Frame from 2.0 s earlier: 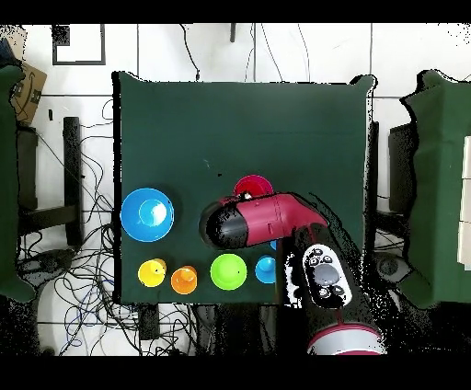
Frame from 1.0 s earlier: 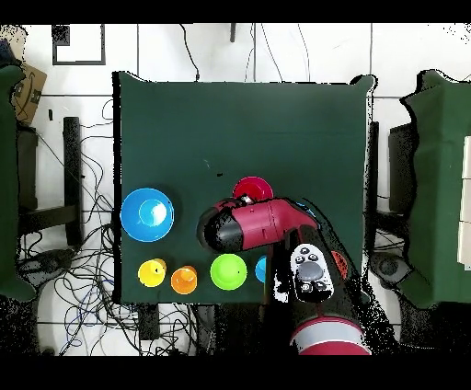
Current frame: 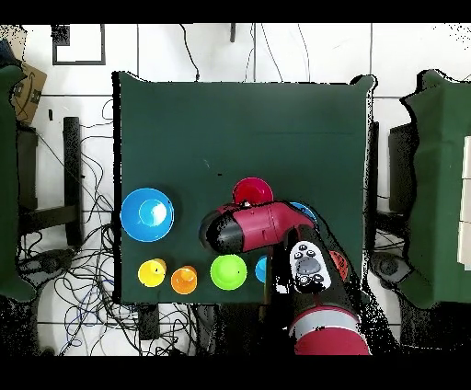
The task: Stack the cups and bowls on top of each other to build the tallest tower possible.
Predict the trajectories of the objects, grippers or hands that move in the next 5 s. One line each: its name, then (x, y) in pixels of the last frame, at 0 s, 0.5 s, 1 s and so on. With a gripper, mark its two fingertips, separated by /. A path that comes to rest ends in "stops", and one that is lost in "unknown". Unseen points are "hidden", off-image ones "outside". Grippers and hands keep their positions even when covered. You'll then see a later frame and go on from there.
gripper: (235, 213)/(247, 206) (238, 218)/(250, 210) (241, 216)/(252, 209) (243, 211)/(255, 203) (245, 207)/(258, 200) (247, 207)/(260, 200) (248, 207)/(262, 200) (239, 205)/(254, 198) (231, 206)/(246, 199) (229, 210)/(243, 203) (225, 216)/(240, 209)

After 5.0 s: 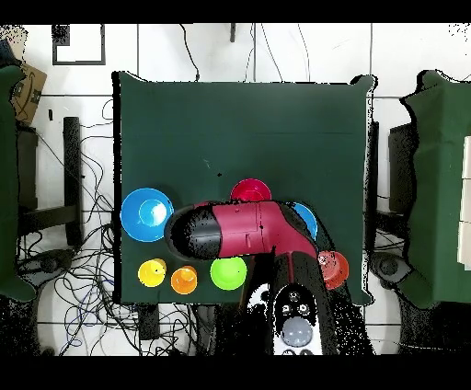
gripper: (227, 214)/(242, 207) (225, 221)/(239, 214) (224, 230)/(239, 224) (215, 237)/(229, 230) (204, 247)/(217, 240) (204, 251)/(217, 244) (208, 255)/(220, 248) (213, 261)/(225, 254) (215, 267)/(227, 261) stops

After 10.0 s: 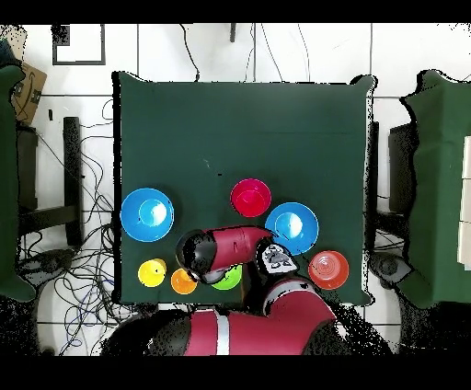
green cup: (226, 272) (227, 272) (227, 272) (227, 272) (226, 272) (225, 273) (228, 268) hidden hidden (247, 248) (258, 255)
gripper: (204, 272)/(216, 265) (202, 279)/(213, 273) (200, 288)/(211, 282) (203, 287)/(207, 285) (203, 287)/(206, 285) (205, 286)/(208, 284) (221, 274)/(221, 274) (230, 268)/(230, 268) (233, 262)/(233, 262) (237, 261)/(237, 261) (245, 269)/(245, 269)

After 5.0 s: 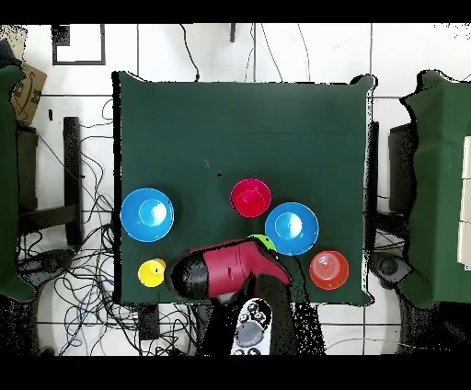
green cup: (258, 255) (264, 256) (266, 241) (263, 230) (266, 213) (267, 202) (266, 197) (264, 194) (259, 188) stops
gripper: (245, 269)/(245, 269) (252, 269)/(252, 269) (248, 254)/(248, 254) (243, 240)/(243, 240) (245, 224)/(245, 224) (246, 213)/(246, 213) (246, 209)/(246, 209) (245, 207)/(245, 207) (241, 200)/(241, 200) (237, 198)/(237, 198) (238, 197)/(238, 197)

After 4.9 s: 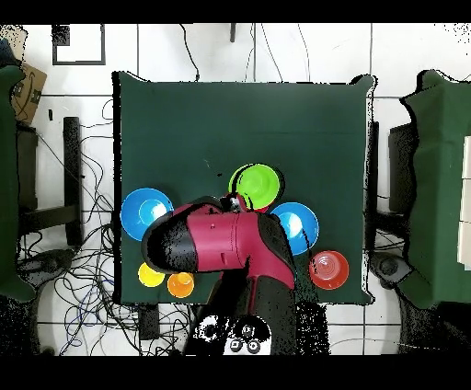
green cup: (257, 186) (258, 185) (257, 182) (256, 182) (259, 183) (259, 183) (255, 186) (257, 196) (263, 205) (263, 203) (258, 201)
gripper: (238, 198)/(238, 198) (238, 197)/(238, 197) (238, 194)/(238, 194) (238, 193)/(238, 193) (240, 194)/(240, 194) (241, 193)/(241, 193) (235, 194)/(235, 194) (236, 205)/(236, 205) (243, 216)/(243, 216) (243, 212)/(243, 212) (238, 210)/(238, 210)

